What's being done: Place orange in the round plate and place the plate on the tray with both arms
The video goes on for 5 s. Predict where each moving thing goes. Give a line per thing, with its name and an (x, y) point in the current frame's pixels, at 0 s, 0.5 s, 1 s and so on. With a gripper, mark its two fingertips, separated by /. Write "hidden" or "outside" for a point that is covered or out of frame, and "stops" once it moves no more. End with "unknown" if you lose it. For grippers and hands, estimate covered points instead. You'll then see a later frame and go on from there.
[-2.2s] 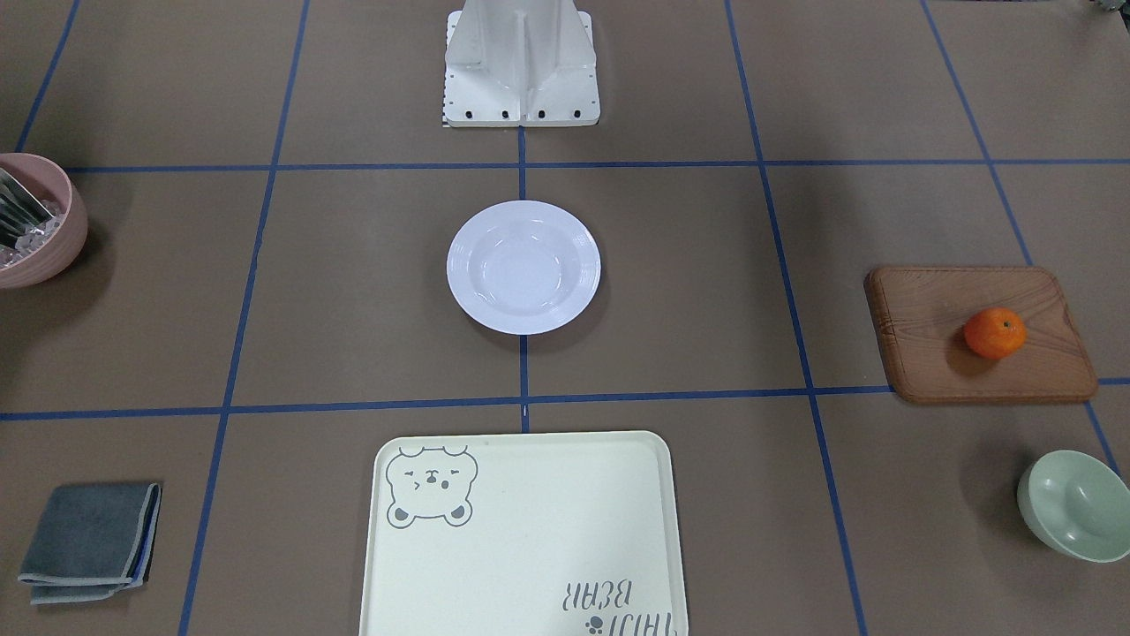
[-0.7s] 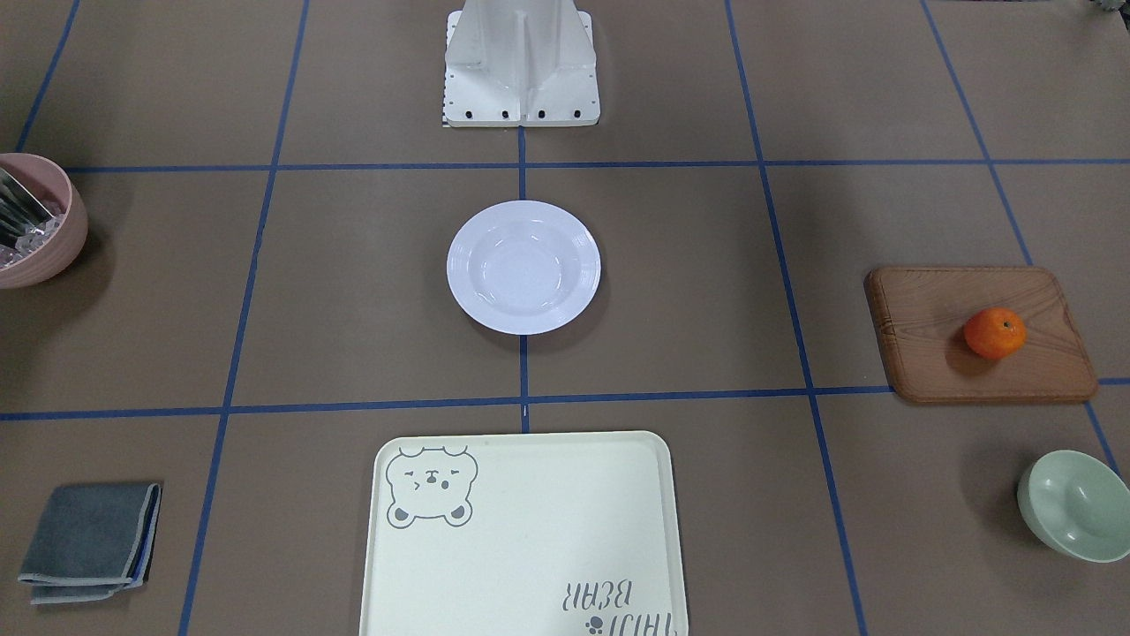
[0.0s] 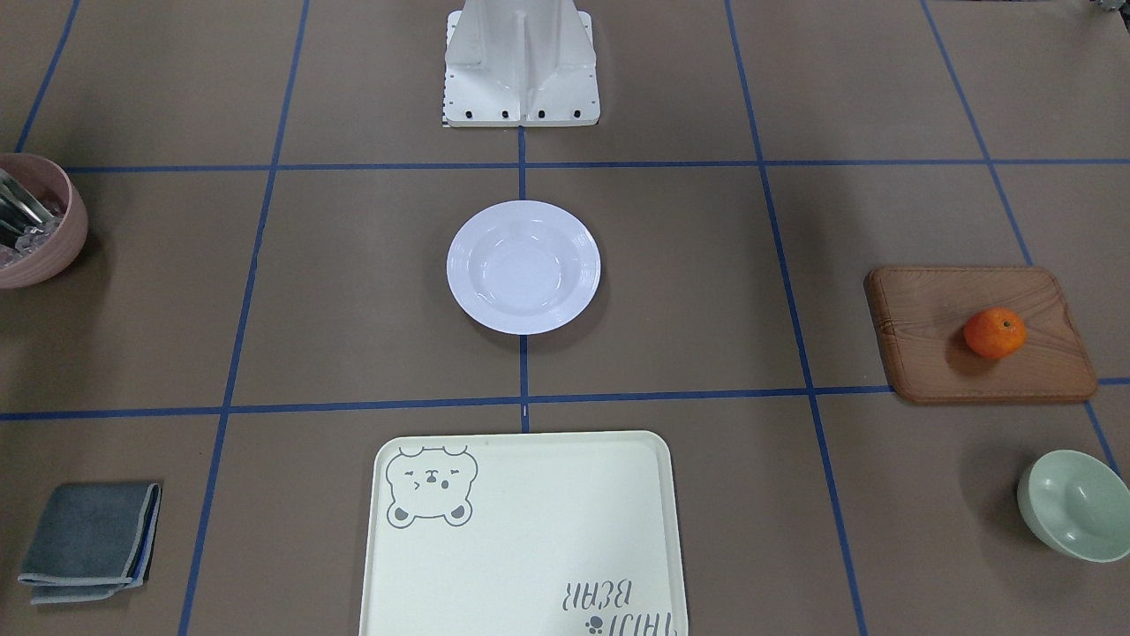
orange: (996, 332) (996, 332) (996, 332) (996, 332) (996, 332) (994, 333) (973, 335) (874, 330) (775, 326) (679, 318) (602, 288)
robot's left gripper: outside outside/(1093, 312) (1100, 336)/(1034, 328) (1056, 339)/(995, 329) (1024, 328)/(967, 318) (1014, 328)/(963, 318) (1002, 332)/(962, 323) (979, 343)/(938, 332) (871, 346)/(830, 334) (687, 311)/(643, 301) (578, 260)/(537, 251)
robot's right gripper: outside (68, 301)/outside (143, 303)/(72, 306) (153, 301)/(82, 306) (151, 303)/(80, 308) (153, 303)/(82, 309) (154, 303)/(83, 308) (161, 301)/(90, 309) (181, 298)/(112, 307) (226, 290)/(161, 297) (317, 276)/(262, 276)

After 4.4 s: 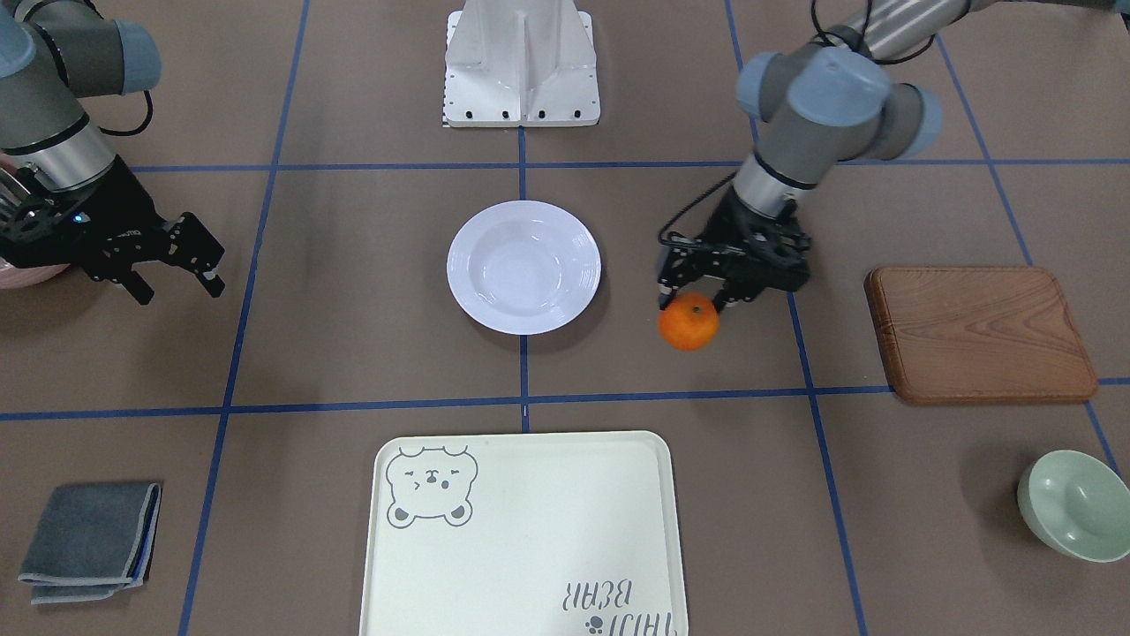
orange: (689, 322) (612, 292) (536, 263) (515, 260) (510, 263) (510, 263) (510, 263) (510, 263) (510, 263) (514, 264) (524, 267)
robot's left gripper: (712, 318)/(668, 308) (587, 264)/(545, 256) (545, 252)/(504, 244) (550, 257)/(493, 246) (568, 257)/(505, 244) (778, 314)/(705, 298) outside/(1061, 352) outside outside stops
robot's right gripper: (217, 293)/(152, 300) (306, 278)/(250, 278) (349, 260)/(297, 261) (370, 244)/(319, 246) (386, 226)/(337, 229) (416, 206)/(372, 210) (445, 191)/(404, 196) (479, 208)/(443, 208) (480, 224)/(442, 219) (494, 227)/(458, 223) (505, 230)/(473, 226)

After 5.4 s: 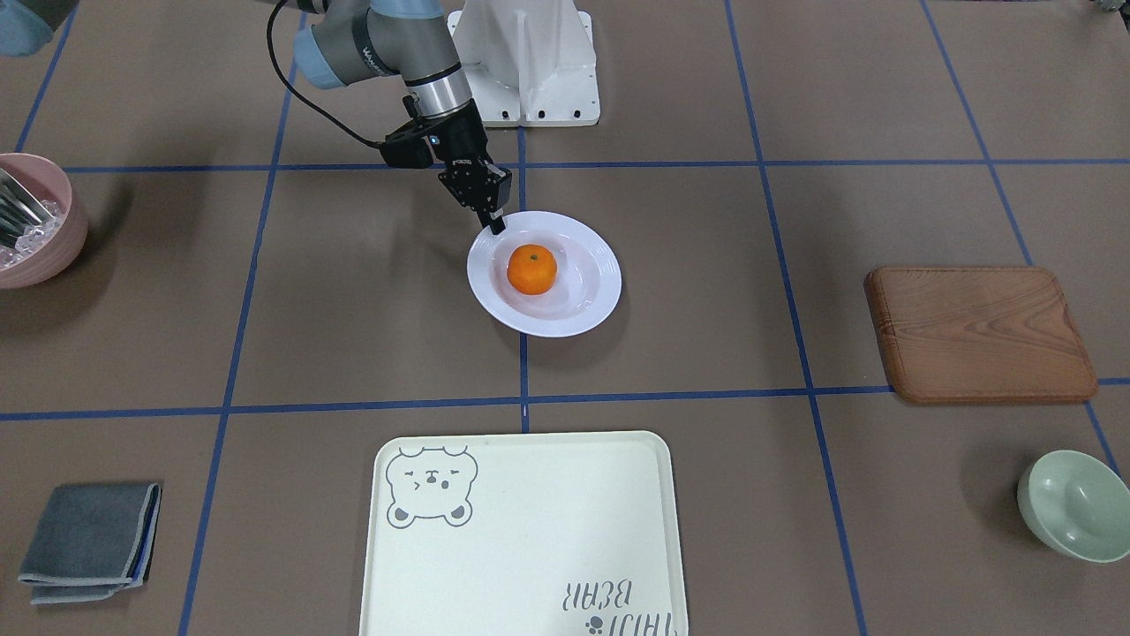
orange: (531, 269) (544, 265) (547, 266) (547, 268) (547, 270) (552, 284) (558, 301) (561, 306) (556, 320) (546, 346) (537, 377)
white round plate: (544, 274) (544, 274) (545, 276) (545, 278) (544, 279) (544, 278) (544, 278) (543, 280) (537, 296) (526, 322) (516, 352)
robot's right gripper: (500, 233)/(491, 231) (498, 231)/(493, 231) (503, 223)/(500, 223) (502, 224)/(500, 224) (501, 224)/(499, 224) (503, 222)/(502, 222) (503, 223)/(501, 223) (504, 224)/(502, 224) (500, 230)/(499, 230) (484, 253)/(483, 253) (472, 335)/(471, 334)

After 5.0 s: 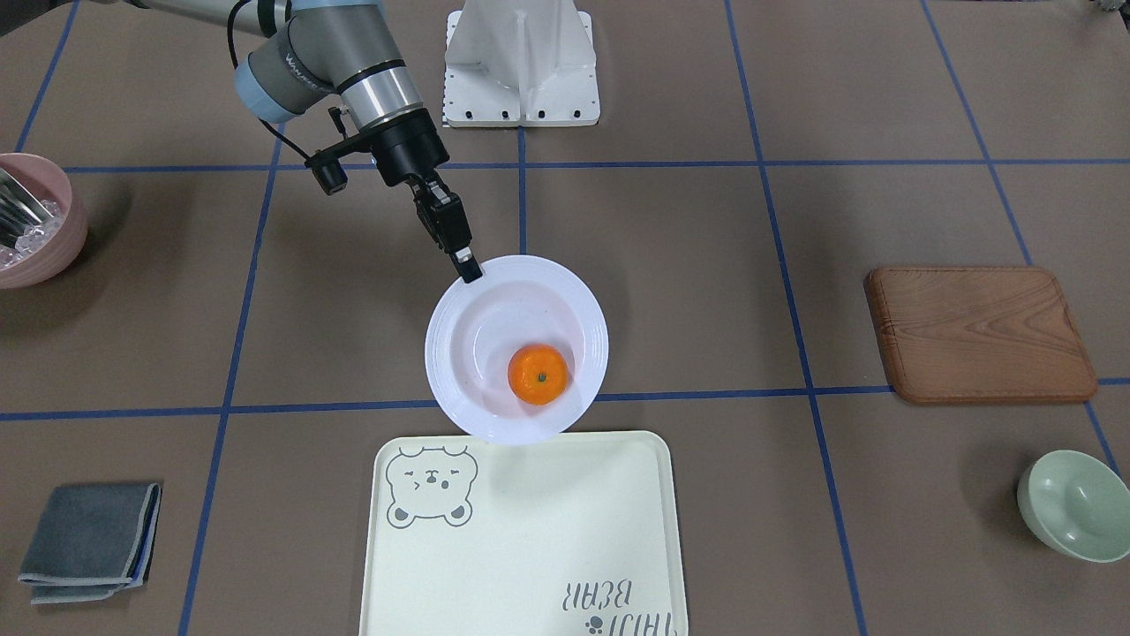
orange: (537, 373) (538, 537) (534, 550) (530, 544) stops
white round plate: (516, 348) (525, 511) (523, 525) (520, 522) stops
robot's right gripper: (472, 332)/(471, 331) (496, 446)/(495, 444) (499, 455)/(498, 453) (494, 431)/(468, 413) (455, 363)/(399, 346) (314, 389)/(240, 383) (23, 376)/outside outside outside outside outside

